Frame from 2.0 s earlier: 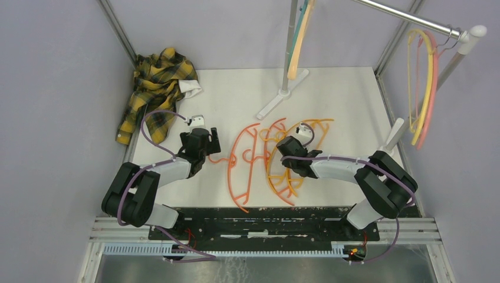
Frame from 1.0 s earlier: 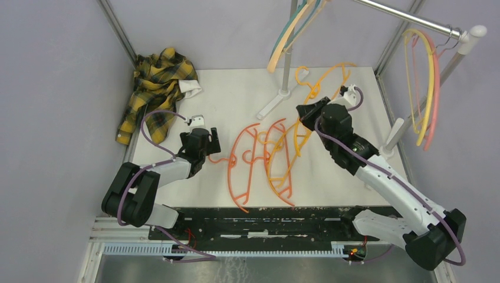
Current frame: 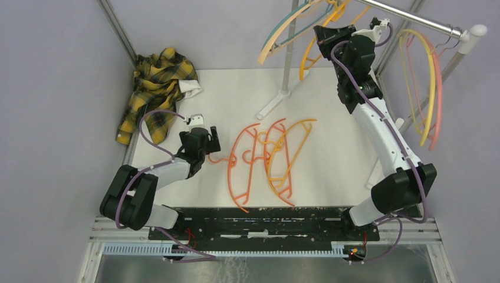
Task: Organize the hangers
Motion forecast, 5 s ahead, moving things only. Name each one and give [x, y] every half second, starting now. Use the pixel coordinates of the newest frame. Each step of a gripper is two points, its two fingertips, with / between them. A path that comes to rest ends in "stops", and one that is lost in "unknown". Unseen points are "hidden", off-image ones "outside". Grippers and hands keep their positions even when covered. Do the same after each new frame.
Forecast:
yellow-orange plastic hanger: [328, 29] [326, 26] [319, 26] [310, 27] [314, 31] [320, 33] [313, 33] [316, 32] stops
yellow-orange plastic hanger: [285, 152] [285, 152] [285, 152] [285, 152] [285, 152] [285, 152] [294, 142] [318, 119] [343, 82] [342, 49] [345, 33]
robot's left gripper: [195, 143]/[215, 140] [189, 131]/[210, 126] [189, 129]/[210, 125] [195, 132]/[215, 130] [207, 132]/[227, 134] stops
robot's right gripper: [317, 28]/[317, 28] [316, 24]/[316, 25] [310, 38]/[318, 54] [300, 79]/[315, 88] [270, 147]/[285, 148] [266, 160]/[271, 160] [280, 154]/[280, 154] [297, 131]/[297, 131] [318, 97]/[318, 97] [319, 59]/[319, 59] [331, 41]/[331, 41]

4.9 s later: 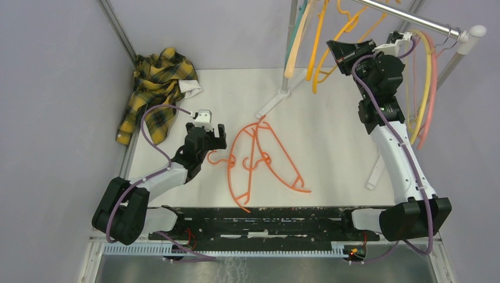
yellow-orange plastic hanger: [345, 34] [342, 29] [331, 30] [334, 37] [329, 38] [326, 37] stops
red-orange plastic hanger: [276, 158] [276, 158] [276, 158] [276, 158] [276, 158] [276, 158] [276, 158] [282, 158] [291, 138] [321, 109] [340, 73]
robot's right gripper: [331, 43]/[331, 43] [332, 35]/[332, 35] [325, 36]/[328, 41] [326, 55]/[337, 68] [317, 113]/[333, 121] [270, 167]/[286, 163] [271, 173]/[281, 169] [277, 173]/[277, 173] [282, 153]/[282, 153] [304, 132]/[304, 132] [318, 90]/[318, 90]

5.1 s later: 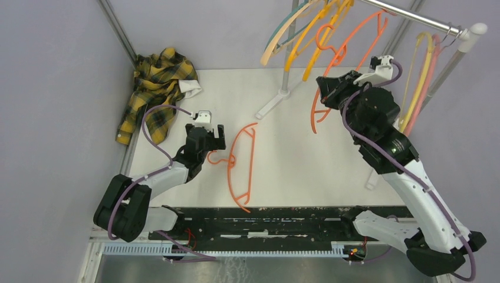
yellow-orange plastic hanger: [327, 34] [322, 33] [325, 33] [322, 32] stops
red-orange plastic hanger: [345, 63] [351, 53] [350, 46] [349, 46] [348, 45] [347, 40] [348, 36] [344, 34] [337, 35] stops
robot's left gripper: [203, 134]/[223, 135] [203, 133]/[223, 134] [202, 133]/[223, 134] [202, 134]/[223, 135] [202, 135]/[223, 135] [202, 135]/[223, 135] [202, 135]/[223, 135] [202, 135]/[222, 135] [202, 135]/[222, 135] [202, 135]/[222, 135] [184, 136]/[203, 130]
robot's right gripper: [321, 78]/[321, 78] [330, 61]/[330, 61] [332, 47]/[332, 47] [332, 50]/[332, 50] [332, 54]/[332, 54] [332, 47]/[332, 47] [334, 41]/[334, 41] [334, 38]/[334, 38] [330, 51]/[337, 65] [294, 114]/[309, 118] [241, 169]/[257, 162]

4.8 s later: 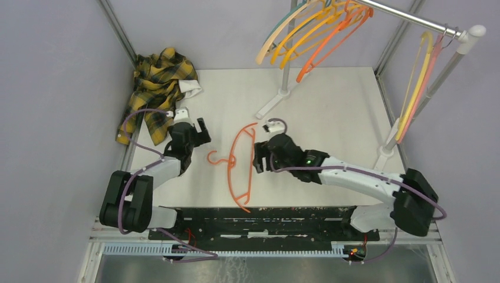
red-orange plastic hanger: [239, 164] [239, 164] [242, 163] [246, 161] [286, 135] [319, 106] [339, 76] [354, 66] [356, 54] [353, 45] [365, 42]
robot's right gripper: [254, 162]/[271, 157] [223, 175]/[237, 167] [228, 178]/[238, 173] [241, 173]/[241, 173] [280, 142]/[280, 142] [305, 115]/[305, 115] [320, 87]/[320, 87] [335, 72]/[335, 72] [346, 53]/[346, 53] [342, 47]/[342, 47] [355, 43]/[355, 43]

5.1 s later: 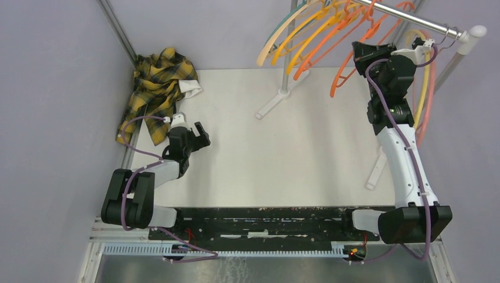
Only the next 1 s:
robot's left gripper: [189, 140]/[207, 134] [189, 141]/[207, 135] [200, 139]/[218, 135]
robot's right gripper: [357, 44]/[357, 44] [353, 51]/[365, 68] [309, 108]/[331, 114]

